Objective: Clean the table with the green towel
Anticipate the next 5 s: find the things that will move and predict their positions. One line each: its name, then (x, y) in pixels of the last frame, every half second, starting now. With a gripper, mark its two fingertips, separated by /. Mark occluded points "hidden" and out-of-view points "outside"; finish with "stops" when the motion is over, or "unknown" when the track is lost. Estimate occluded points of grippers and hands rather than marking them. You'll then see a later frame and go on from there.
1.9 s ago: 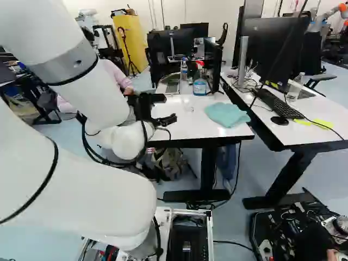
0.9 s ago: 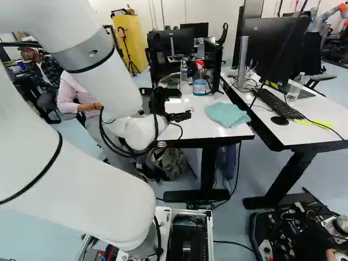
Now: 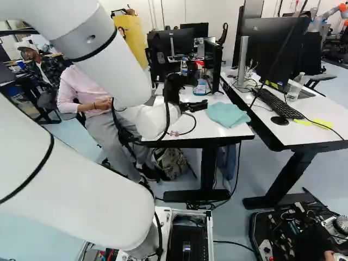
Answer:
robot's right gripper: (182, 103)/(206, 106) (191, 101)/(216, 105) (201, 100)/(225, 105) (208, 100)/(232, 105) (216, 103)/(241, 108) (219, 105)/(243, 112) (218, 108)/(241, 114) (218, 110)/(240, 117) (217, 113)/(239, 119) stops

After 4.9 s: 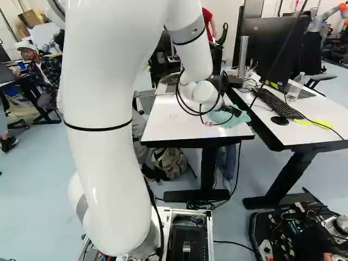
green towel: (228, 114) (228, 114) (228, 114) (228, 112) (227, 109) (223, 108) (218, 106) (214, 105) (210, 105) (207, 104) (206, 104)
robot's right gripper: (217, 113)/(239, 120) (222, 115)/(234, 119) (227, 117)/(228, 117) (228, 114)/(229, 114) (229, 108)/(230, 109) (226, 106)/(227, 106) (221, 104)/(222, 104) (213, 102)/(214, 102) (209, 103)/(210, 103) (206, 103)/(207, 103) (206, 102)/(207, 102)

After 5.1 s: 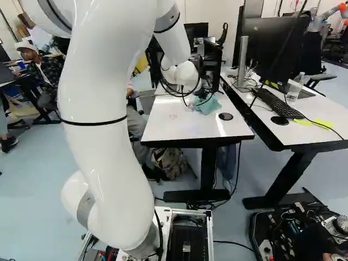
green towel: (206, 104) (205, 104) (205, 105) (205, 106) (204, 107) (203, 108) (199, 106) (192, 105) (190, 105) (193, 107) (197, 108)
robot's right gripper: (205, 102)/(206, 102) (204, 103)/(205, 103) (203, 106)/(204, 106) (203, 108)/(204, 108) (202, 111)/(203, 111) (202, 111)/(203, 112) (197, 109)/(198, 109) (190, 107)/(191, 107) (185, 109)/(186, 109) (189, 111)/(190, 111) (196, 112)/(197, 112)

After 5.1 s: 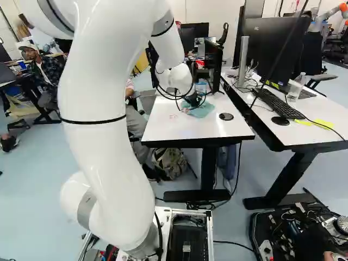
green towel: (197, 108) (198, 106) (193, 105) (187, 107) (186, 110) (191, 111) (197, 111) (199, 109) (200, 108) (198, 111) (196, 116)
robot's right gripper: (198, 111)/(199, 111) (199, 108)/(199, 108) (191, 108)/(192, 108) (186, 110)/(187, 110) (185, 114)/(186, 114) (192, 114)/(192, 114) (199, 114)/(200, 114) (201, 110)/(202, 111) (200, 108)/(201, 109) (198, 110)/(199, 110) (197, 114)/(198, 114)

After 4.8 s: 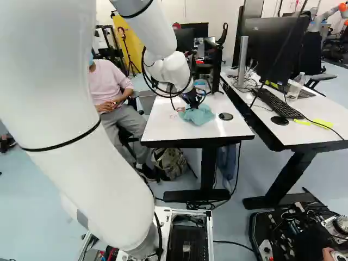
green towel: (197, 114) (194, 119) (192, 123) (193, 120) (191, 114) (187, 110) stops
robot's right gripper: (197, 113)/(198, 113) (195, 117)/(196, 117) (192, 122)/(193, 122) (193, 121)/(194, 121) (191, 113)/(192, 113) (187, 106)/(188, 106) (187, 108)/(188, 108) (187, 112)/(188, 112) (187, 113)/(188, 113) (186, 115)/(187, 115) (186, 116)/(187, 116)

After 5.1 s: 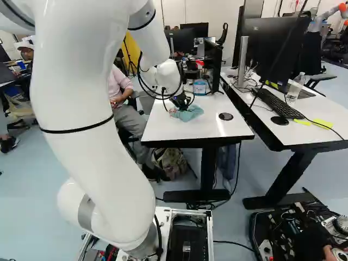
green towel: (187, 112) (185, 111) (180, 111) (173, 111) (171, 115) (176, 117) (179, 115) (182, 113) (184, 111) (178, 113) (173, 114)
robot's right gripper: (186, 116)/(187, 116) (185, 115)/(186, 115) (179, 113)/(180, 113) (172, 114)/(173, 114) (171, 118)/(172, 118) (177, 120)/(177, 120) (185, 120)/(186, 120) (189, 116)/(190, 117) (184, 114)/(185, 114) (176, 113)/(177, 113) (170, 115)/(171, 115)

